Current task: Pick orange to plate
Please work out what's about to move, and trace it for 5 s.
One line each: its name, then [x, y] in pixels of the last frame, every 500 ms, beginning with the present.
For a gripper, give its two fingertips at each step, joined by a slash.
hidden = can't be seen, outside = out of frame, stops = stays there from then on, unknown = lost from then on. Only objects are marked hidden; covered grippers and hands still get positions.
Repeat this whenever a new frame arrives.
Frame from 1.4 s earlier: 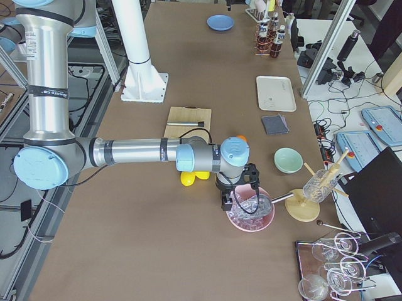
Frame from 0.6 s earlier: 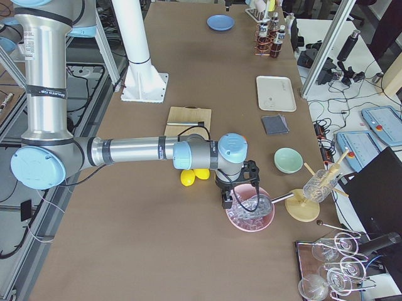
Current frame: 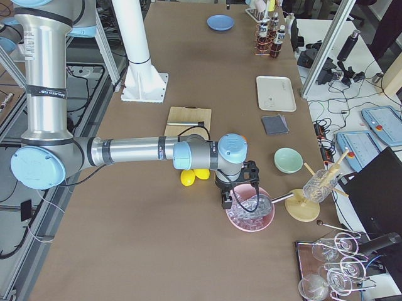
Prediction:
robot's left gripper: [230, 5]/[228, 10] [229, 5]/[227, 10] [228, 5]/[225, 10] [226, 4]/[224, 9] [226, 4]/[224, 9] [226, 6]/[223, 11] [225, 11]/[223, 16] stops

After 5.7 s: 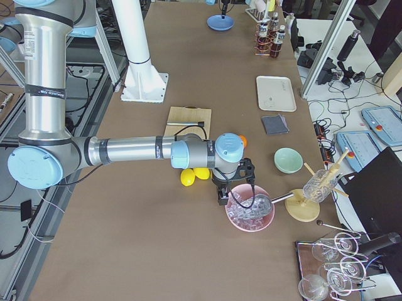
blue plate: [220, 23] [224, 24] [231, 26] [232, 43] [229, 65] [224, 73] [220, 81] [215, 88] stops
orange: [239, 142] hidden [239, 142] [239, 142] [239, 142] [239, 142] [239, 142] [239, 143] [239, 137] [237, 115] [227, 104]
robot's left gripper: [224, 16]/[223, 19] [226, 18]/[226, 18] [232, 18]/[232, 18] [232, 32]/[232, 32] [225, 57]/[225, 57] [217, 73]/[217, 73] [213, 79]/[213, 79] [210, 81]/[210, 81] [210, 80]/[211, 81] [216, 67]/[218, 71] [221, 51]/[224, 54]
robot's right gripper: [217, 180]/[220, 201] [220, 176]/[224, 196] [233, 150]/[237, 170] [241, 120]/[244, 136] [245, 115]/[249, 129] [246, 123]/[250, 137] [241, 128]/[245, 141] [237, 135]/[242, 148] [238, 136]/[242, 148] [237, 111]/[238, 121] [223, 84]/[222, 93]

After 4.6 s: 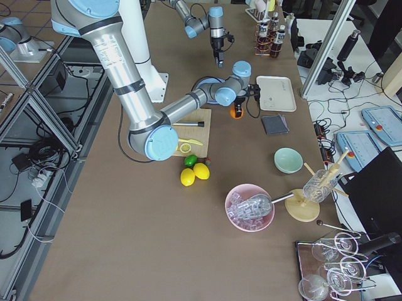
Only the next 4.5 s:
orange: [236, 112] [225, 102] [214, 92] [211, 89] stops
robot's left gripper: [217, 65]/[220, 68] [222, 49]/[224, 52] [223, 44]/[225, 47] [223, 45]/[225, 48] [225, 43]/[227, 46] [232, 28]/[233, 33] [232, 7]/[230, 11] outside/[227, 2] stops
robot's right gripper: [235, 106]/[237, 116] [220, 83]/[219, 92] [211, 84]/[211, 92] [211, 84]/[210, 94] [217, 82]/[216, 93] [233, 107]/[235, 122] [229, 161]/[234, 180] [218, 188]/[224, 209] [216, 190]/[223, 211] [215, 191]/[221, 212]

